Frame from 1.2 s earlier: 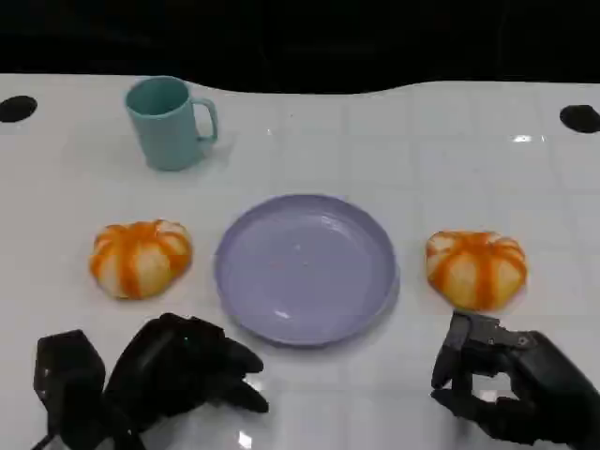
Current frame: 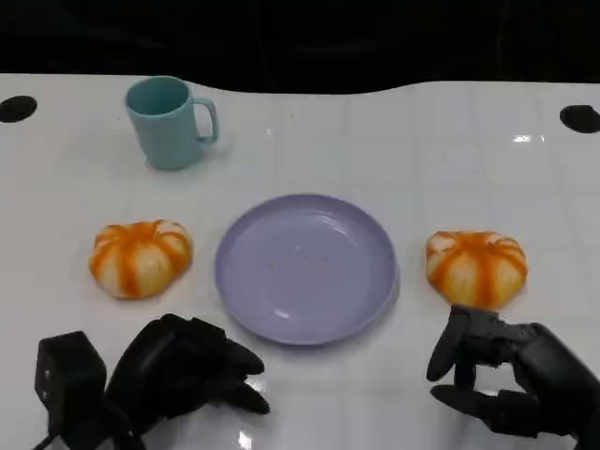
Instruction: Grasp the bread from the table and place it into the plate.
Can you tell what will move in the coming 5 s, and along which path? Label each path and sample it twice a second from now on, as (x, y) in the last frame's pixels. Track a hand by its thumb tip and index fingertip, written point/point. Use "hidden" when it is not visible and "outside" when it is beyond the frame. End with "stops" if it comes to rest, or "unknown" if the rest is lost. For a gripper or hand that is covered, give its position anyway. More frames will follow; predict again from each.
orange-striped bread bun: (476, 269) (476, 269) (476, 269) (476, 269) (476, 269) (470, 258) (462, 244) (453, 230) (416, 236) (372, 247) (328, 258)
left robot hand: (267, 410)/(262, 368) (267, 410)/(262, 369) (266, 410)/(261, 368) (267, 412)/(262, 370) (269, 415)/(264, 373) (270, 418)/(265, 377) (270, 421)/(265, 380) (271, 424)/(266, 383) stops
right robot hand: (431, 391)/(430, 378) (451, 365)/(432, 309) (472, 337)/(451, 238) (472, 322)/(447, 220) (465, 325)/(440, 233) (455, 312)/(433, 232) (444, 294)/(426, 227) (433, 276)/(419, 223) (399, 281)/(381, 230) (361, 292)/(336, 240) (322, 303)/(291, 249)

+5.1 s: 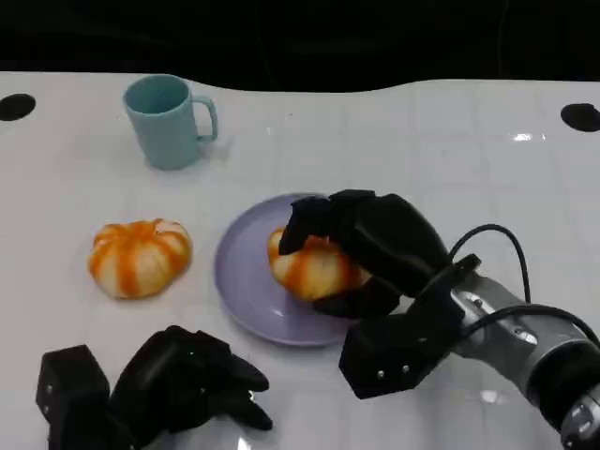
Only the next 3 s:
orange-striped bread bun: (319, 261) (306, 277) (293, 293) stops
right robot hand: (314, 305)/(282, 251) (323, 309)/(287, 242) (332, 314)/(292, 232) (375, 331)/(351, 291) (418, 383)/(422, 366) (431, 416)/(446, 403) (425, 408)/(441, 397)

